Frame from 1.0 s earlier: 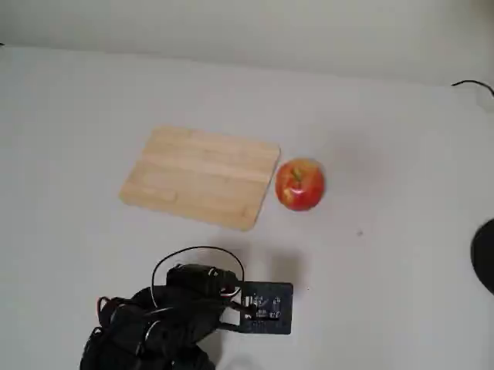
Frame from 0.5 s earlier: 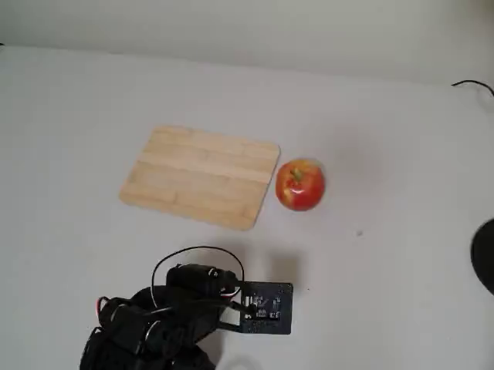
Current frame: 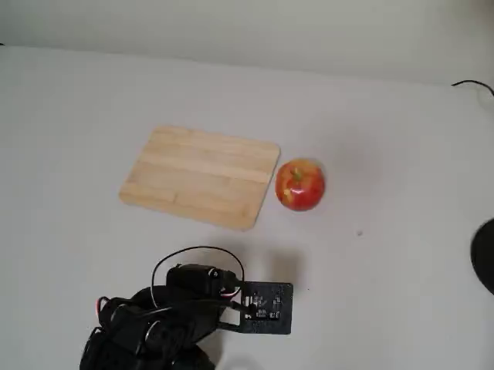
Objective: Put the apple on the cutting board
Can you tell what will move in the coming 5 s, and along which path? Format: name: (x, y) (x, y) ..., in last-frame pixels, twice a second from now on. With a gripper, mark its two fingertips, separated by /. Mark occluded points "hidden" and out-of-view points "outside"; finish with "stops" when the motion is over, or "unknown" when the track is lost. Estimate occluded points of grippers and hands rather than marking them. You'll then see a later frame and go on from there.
red apple: (300, 184) (300, 184) (300, 184) (300, 184) (300, 184) (267, 175) (207, 161) (192, 163) stops
black robot gripper: (225, 290)/(222, 298) (236, 257)/(224, 296) (228, 172)/(254, 253) (303, 141)/(294, 217) (306, 157)/(298, 209) (268, 152)/(265, 198) (205, 139)/(207, 182) (192, 136)/(196, 184) (194, 123)/(202, 183) (184, 86)/(196, 154) (210, 185)/(208, 241)

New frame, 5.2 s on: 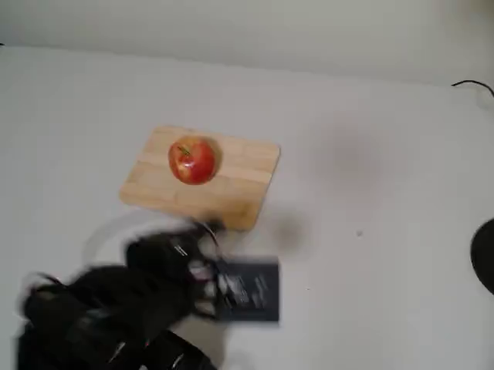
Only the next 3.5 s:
black robot gripper: (220, 224)/(212, 276) (227, 268)/(222, 292) (232, 294)/(228, 301) stops

